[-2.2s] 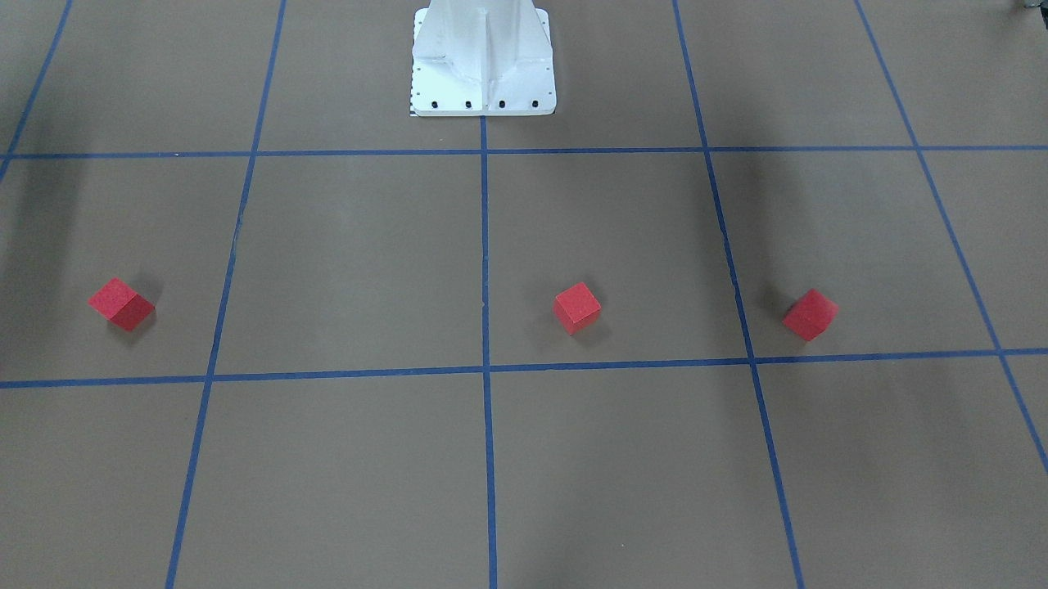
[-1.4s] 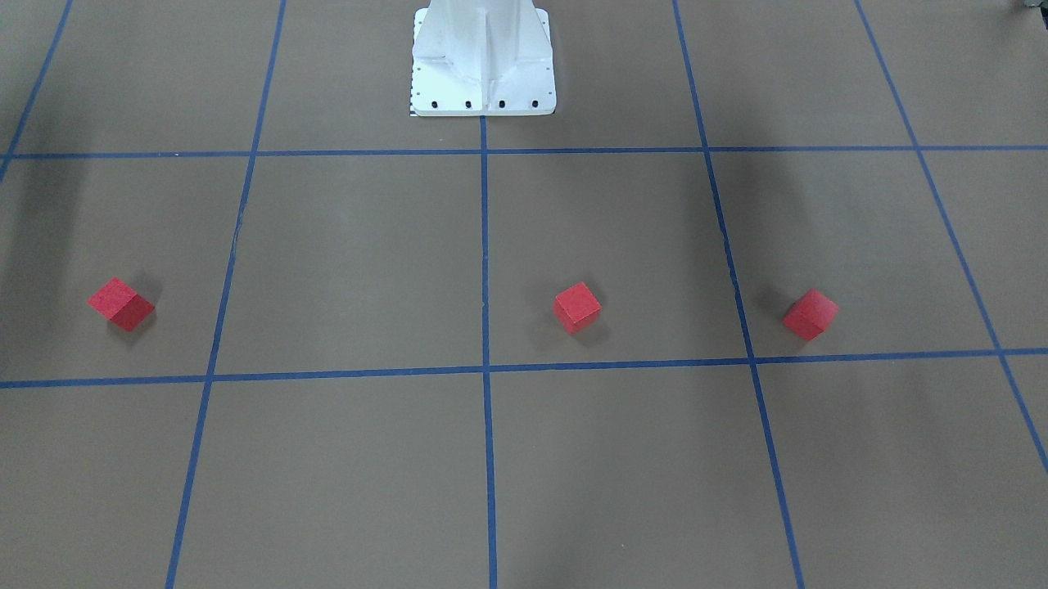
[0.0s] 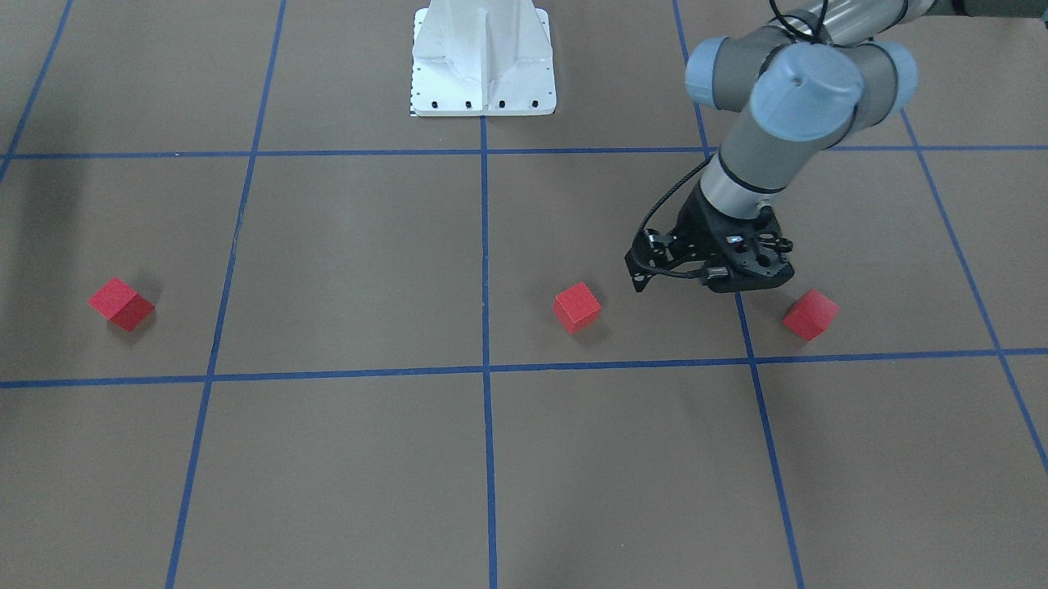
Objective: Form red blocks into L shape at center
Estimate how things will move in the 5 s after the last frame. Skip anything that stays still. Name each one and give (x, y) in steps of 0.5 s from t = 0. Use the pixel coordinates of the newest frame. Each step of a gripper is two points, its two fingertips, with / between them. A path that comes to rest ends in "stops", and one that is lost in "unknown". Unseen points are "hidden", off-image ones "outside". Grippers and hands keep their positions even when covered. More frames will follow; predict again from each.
red block: (576, 308) (576, 308) (576, 308) (574, 308) (565, 308) (551, 309) (504, 317) (494, 318) (484, 319) stops
robot's left gripper: (704, 282)/(644, 286) (614, 298)/(559, 314) (606, 302)/(553, 319) (605, 299)/(553, 316) (587, 301)/(557, 311) (564, 300)/(532, 309) (519, 311)/(485, 314) (506, 317)/(472, 319) (501, 315)/(468, 316) (510, 312)/(451, 313) (541, 314)/(476, 317)

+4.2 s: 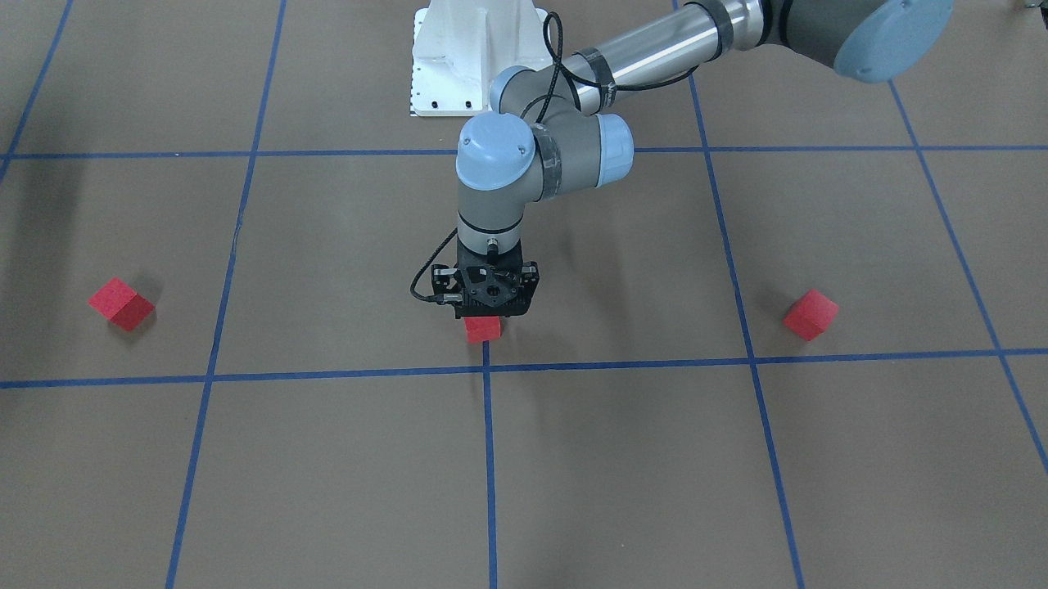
red block: (121, 304) (121, 304) (121, 304) (121, 304) (121, 304) (121, 304) (121, 304) (121, 304) (121, 304) (191, 297) (269, 287)
robot's left gripper: (503, 314)/(461, 315) (511, 313)/(450, 314) (578, 312)/(511, 315) (665, 308)/(597, 310) (685, 307)/(619, 310) (687, 306)/(620, 308) (687, 306)/(621, 308) (687, 304)/(621, 307) (692, 296)/(626, 298) (700, 290)/(634, 291) (773, 280)/(707, 278)
robot's right gripper: outside outside outside (105, 265)/(39, 296) (136, 278)/(76, 316) (146, 281)/(90, 319) (149, 289)/(95, 327) (147, 289)/(94, 325) (138, 293)/(106, 315) (154, 282)/(121, 305) (297, 273)/(262, 290)

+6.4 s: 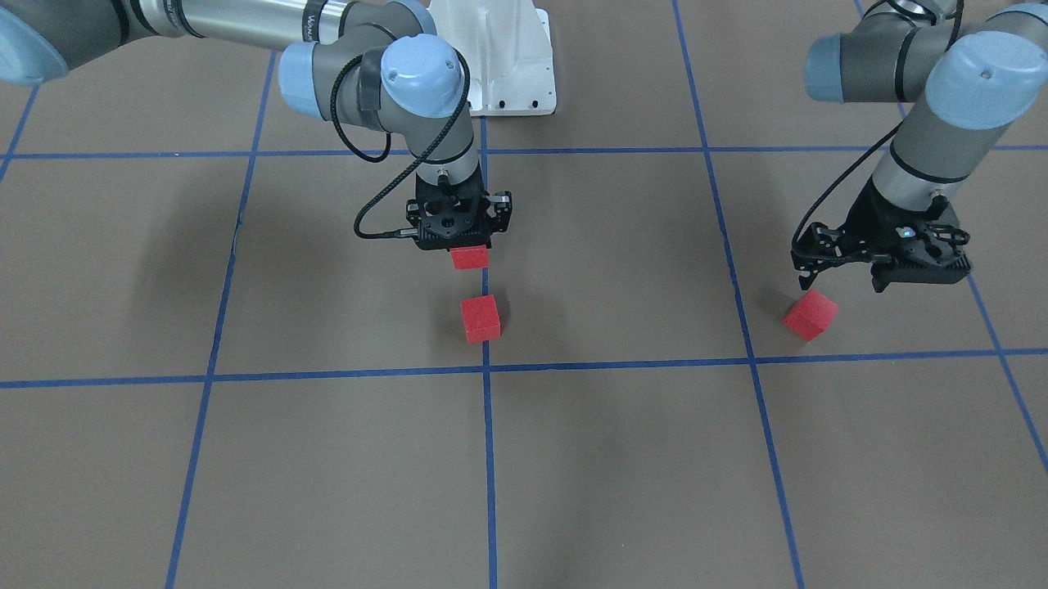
red block: (468, 247) (469, 264) (470, 282) (474, 291) (478, 296) stops
robot's left gripper: (872, 287)/(805, 284) (872, 286)/(805, 284) (873, 286)/(806, 283) (872, 286)/(805, 283) (872, 287)/(805, 283) (872, 287)/(805, 284) (872, 287)/(805, 284) (876, 287)/(810, 284) (873, 295)/(813, 298) (868, 292)/(819, 312) (848, 294)/(807, 322)
robot's right gripper: (489, 254)/(456, 256) (487, 273)/(453, 275) (488, 285)/(455, 287) (496, 289)/(462, 291) (496, 291)/(463, 293) (496, 292)/(462, 294) (505, 293)/(447, 296) (505, 299)/(445, 303) (489, 310)/(426, 314) (473, 321)/(409, 324) (466, 324)/(402, 328)

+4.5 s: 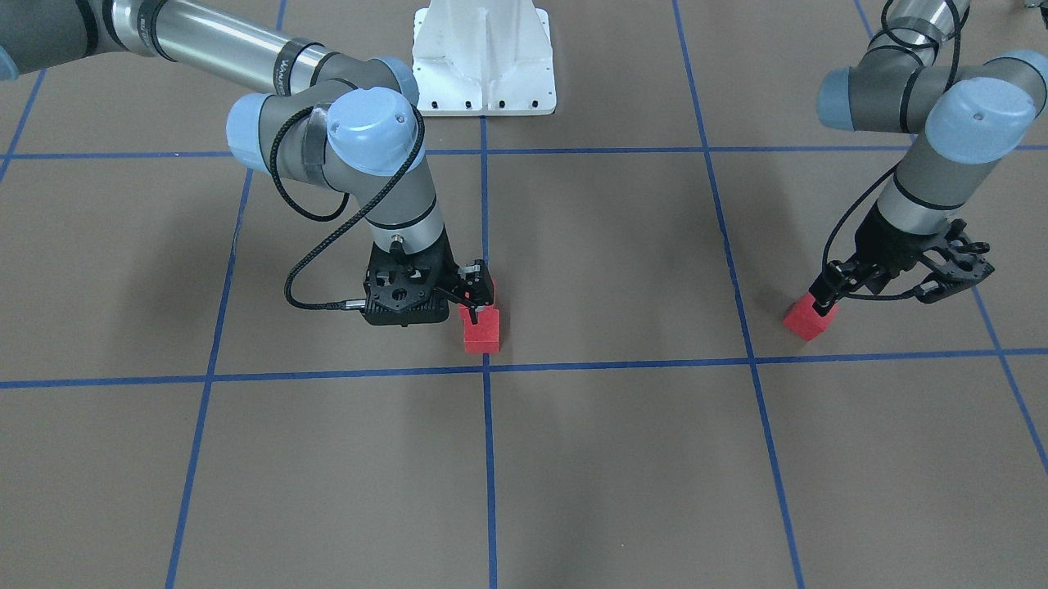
red block: (811, 314) (811, 314) (811, 314) (811, 314) (811, 314) (807, 315) (796, 318) (723, 324) (651, 331) (592, 335) (562, 334)
robot's left gripper: (869, 293)/(819, 311) (850, 294)/(808, 322) (842, 296)/(801, 325) (840, 306)/(800, 335) (840, 308)/(801, 338) (829, 313)/(803, 334) (813, 316)/(790, 337) (762, 327)/(742, 354) (665, 322)/(656, 354) (603, 324)/(601, 358) (572, 328)/(574, 361)
robot's right gripper: (474, 320)/(410, 323) (466, 324)/(402, 328) (463, 326)/(398, 330) (461, 327)/(396, 330) (460, 327)/(395, 331) (458, 328)/(394, 332) (452, 329)/(386, 334) (360, 341)/(289, 351) (277, 327)/(206, 345) (263, 307)/(193, 328) (265, 304)/(195, 325)

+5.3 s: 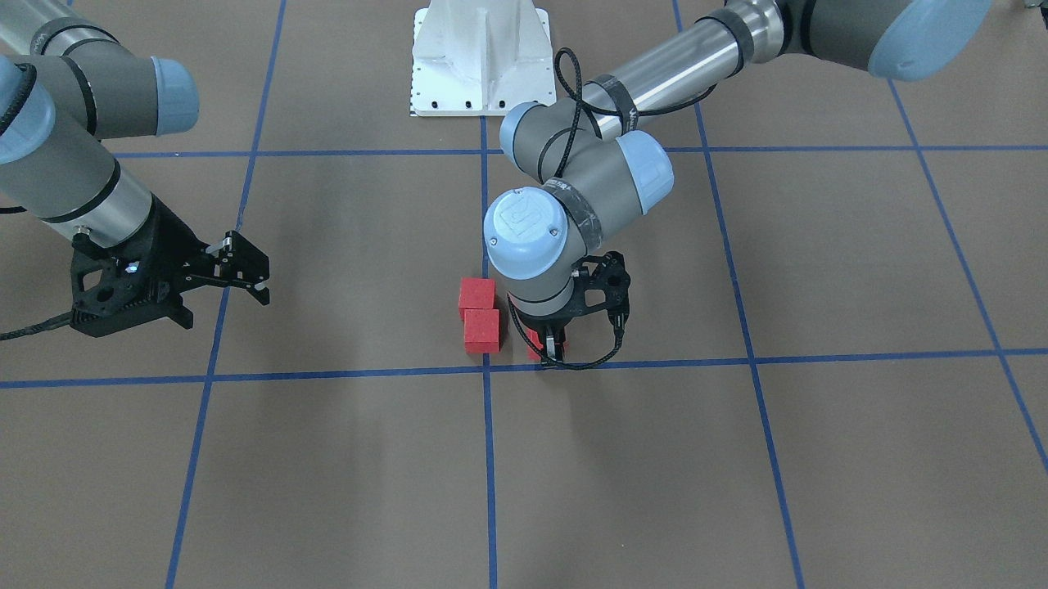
red block: (545, 334) (532, 330) (525, 329) (522, 329) stops
robot's left gripper: (556, 322)/(558, 355) (541, 316)/(542, 349) (532, 317)/(532, 350) (532, 318)/(532, 350) (530, 315)/(530, 347) (528, 314)/(528, 345) (524, 306)/(522, 348) (526, 301)/(522, 356) (579, 304)/(563, 359) (730, 299)/(695, 344) (876, 307)/(816, 335)
robot's right gripper: (265, 301)/(195, 323) (264, 298)/(194, 320) (263, 299)/(193, 321) (263, 300)/(193, 321) (262, 300)/(192, 322) (262, 300)/(192, 321) (262, 300)/(192, 321) (262, 300)/(193, 322) (253, 302)/(181, 323) (217, 318)/(143, 332) (150, 349)/(74, 356)

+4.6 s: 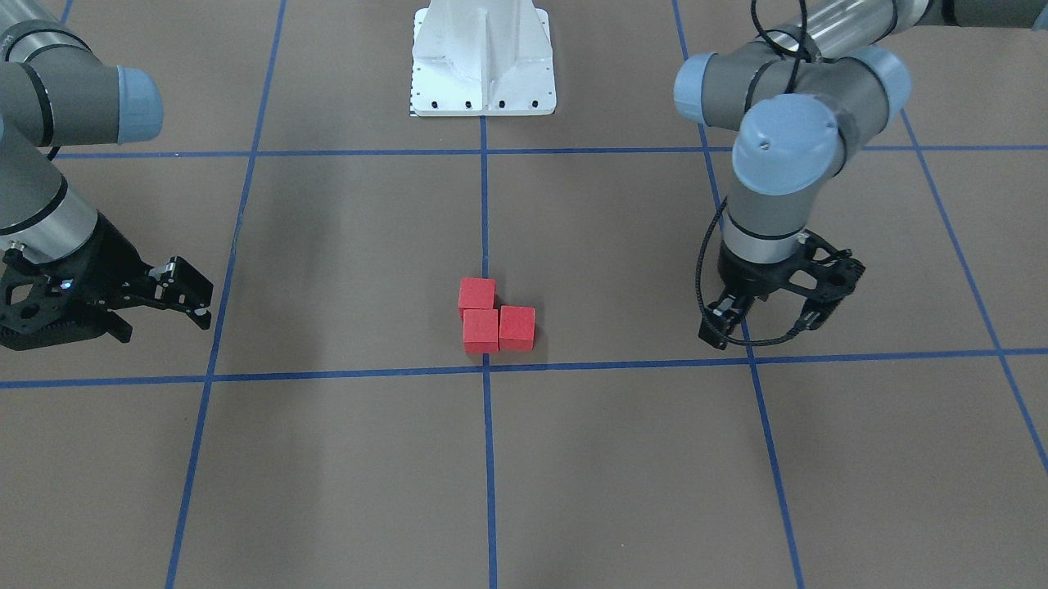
robot's left gripper: (763, 300)/(723, 343) (903, 307)/(839, 330) outside/(979, 296) outside outside outside outside outside stops
robot's right gripper: (206, 324)/(133, 336) (124, 355)/(46, 362) outside outside outside outside outside outside outside stops

